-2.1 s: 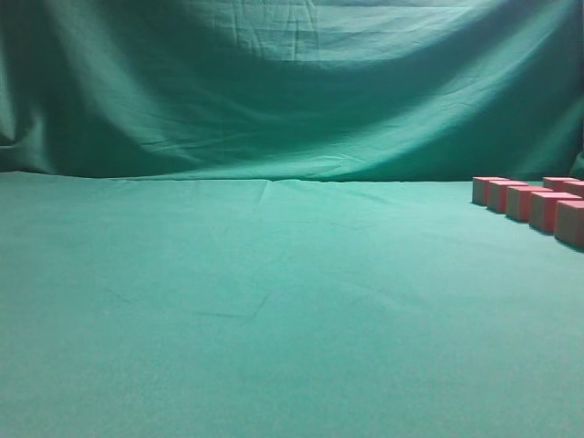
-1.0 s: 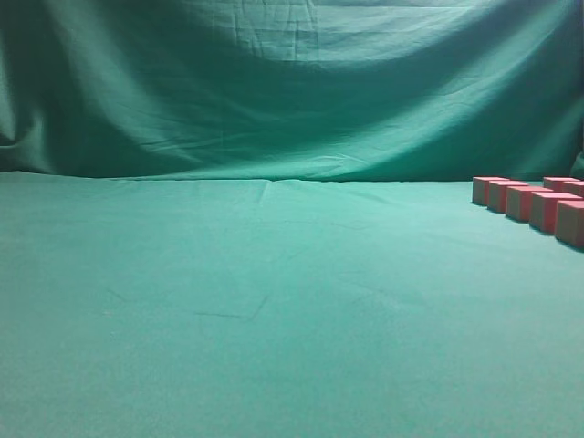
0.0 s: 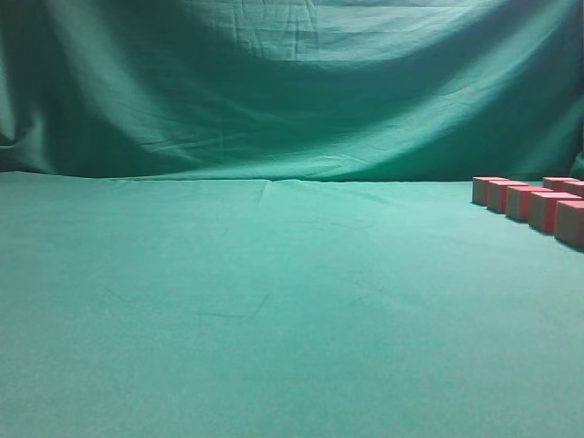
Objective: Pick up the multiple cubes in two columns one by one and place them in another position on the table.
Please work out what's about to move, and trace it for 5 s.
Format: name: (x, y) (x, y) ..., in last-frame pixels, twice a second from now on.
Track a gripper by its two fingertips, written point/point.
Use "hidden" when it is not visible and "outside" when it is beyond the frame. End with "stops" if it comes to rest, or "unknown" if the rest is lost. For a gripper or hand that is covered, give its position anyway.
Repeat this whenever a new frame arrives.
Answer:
pink cube: (580, 224) (580, 224) (580, 224) (580, 224) (580, 224) (580, 224) (581, 224) (537, 183) (402, 102) (353, 157) (352, 190)
black gripper: outside outside outside outside (563, 174)/(582, 169) (557, 213)/(582, 206) (553, 242)/(582, 233) (519, 199)/(543, 192) (384, 120)/(419, 111) (339, 173)/(367, 165) (338, 207)/(366, 198)

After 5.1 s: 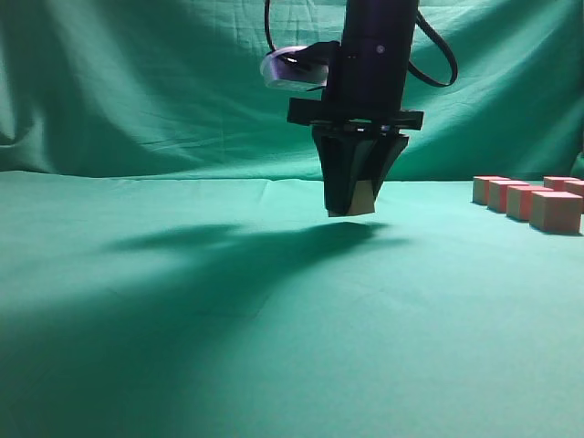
pink cube: (351, 198) (353, 205) (359, 205) stops
black gripper: (338, 214)/(366, 205) (340, 221)/(368, 212) (345, 221)/(373, 212) (324, 227)/(394, 214) outside outside outside outside outside outside outside

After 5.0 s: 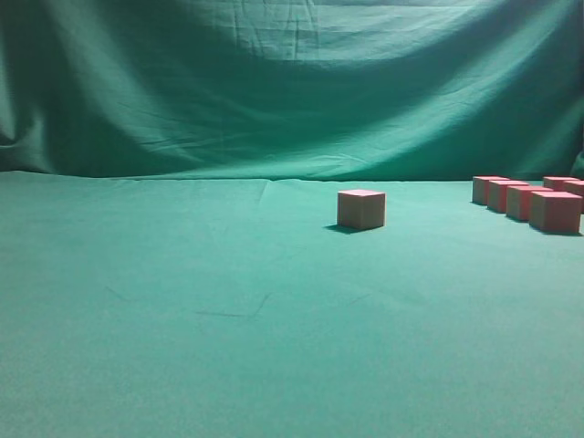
pink cube: hidden (414, 3) (315, 72) (277, 133) (290, 176) (298, 190) (304, 197) (306, 203) stops
black gripper: outside (392, 16)/(425, 8) (297, 88)/(323, 81) (263, 150)/(284, 142) (279, 194)/(297, 185) (289, 208)/(305, 199) (296, 215)/(310, 207) (298, 222)/(312, 212) (286, 193)/(317, 176) (279, 130)/(318, 109) outside

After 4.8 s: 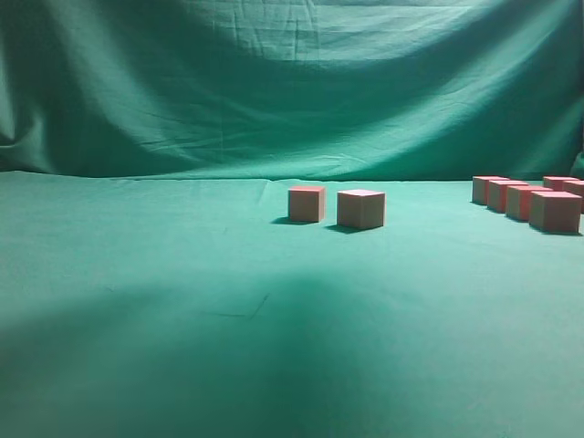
pink cube: (555, 212) (555, 212) (555, 212) (555, 212) (555, 212) (558, 149) (358, 22) (251, 102) (240, 154) (247, 180) (249, 195)
black gripper: outside (491, 38)/(568, 23) (515, 125)/(577, 115) (527, 203)/(582, 196) (526, 225)/(582, 223) (534, 165)/(582, 162) (332, 31)/(379, 28) (227, 117)/(268, 113) (220, 170)/(258, 168) (228, 197)/(266, 194) (231, 213)/(270, 209)

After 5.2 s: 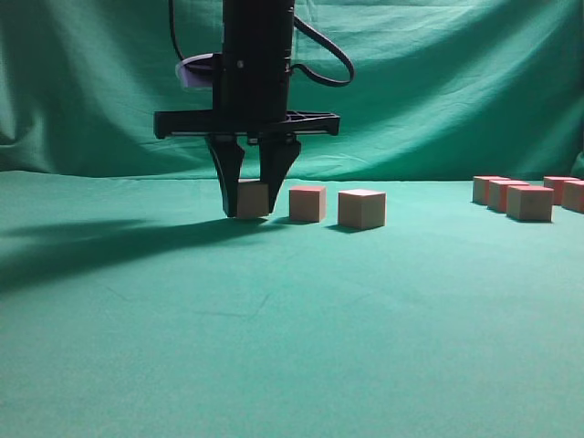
black gripper: (231, 217)/(270, 213) (219, 223)/(274, 217) (192, 205)/(267, 200) outside outside outside outside outside outside outside (337, 77)/(386, 81)

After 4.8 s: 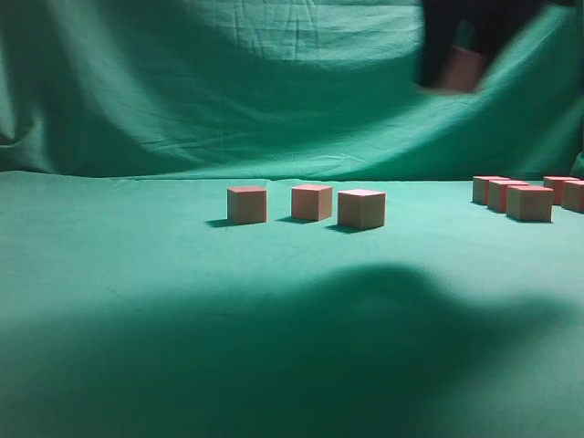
pink cube: (455, 71) (209, 62) (214, 185) (214, 205) (208, 206) (208, 210) (207, 215) stops
black gripper: (428, 87)/(475, 85) (179, 75)/(231, 88) (190, 203)/(236, 203) (190, 222)/(235, 224) (184, 223)/(230, 224) (184, 226)/(230, 228) (179, 222)/(231, 223) (142, 163)/(232, 166) outside outside outside

